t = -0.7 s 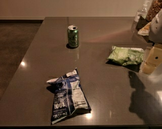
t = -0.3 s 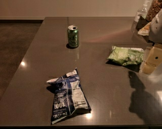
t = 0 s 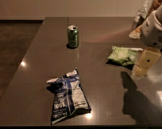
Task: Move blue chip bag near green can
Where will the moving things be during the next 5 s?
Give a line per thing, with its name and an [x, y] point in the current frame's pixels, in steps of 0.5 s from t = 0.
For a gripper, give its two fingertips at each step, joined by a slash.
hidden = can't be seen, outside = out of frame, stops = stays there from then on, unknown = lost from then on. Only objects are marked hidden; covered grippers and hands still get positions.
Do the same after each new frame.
blue chip bag: [69, 95] [69, 95] [69, 95] [69, 95] [69, 95] [68, 98] [66, 99] [67, 95] [73, 78] [78, 65] [80, 57]
robot gripper: [136, 79]/[130, 36] [119, 88]/[111, 45] [106, 97]/[97, 54] [95, 106]/[85, 62] [88, 113]/[76, 69] [82, 112]/[72, 75] [78, 109]/[72, 86] [77, 101]/[75, 91] [82, 84]/[80, 77] [86, 72]/[84, 66] [86, 63]/[85, 57]

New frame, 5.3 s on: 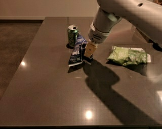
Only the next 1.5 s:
green soda can: [73, 37] [73, 36] [71, 36] [70, 36]
robot gripper: [87, 56]/[86, 51] [86, 55]/[85, 50] [85, 58]/[86, 45] [84, 62]/[87, 41]

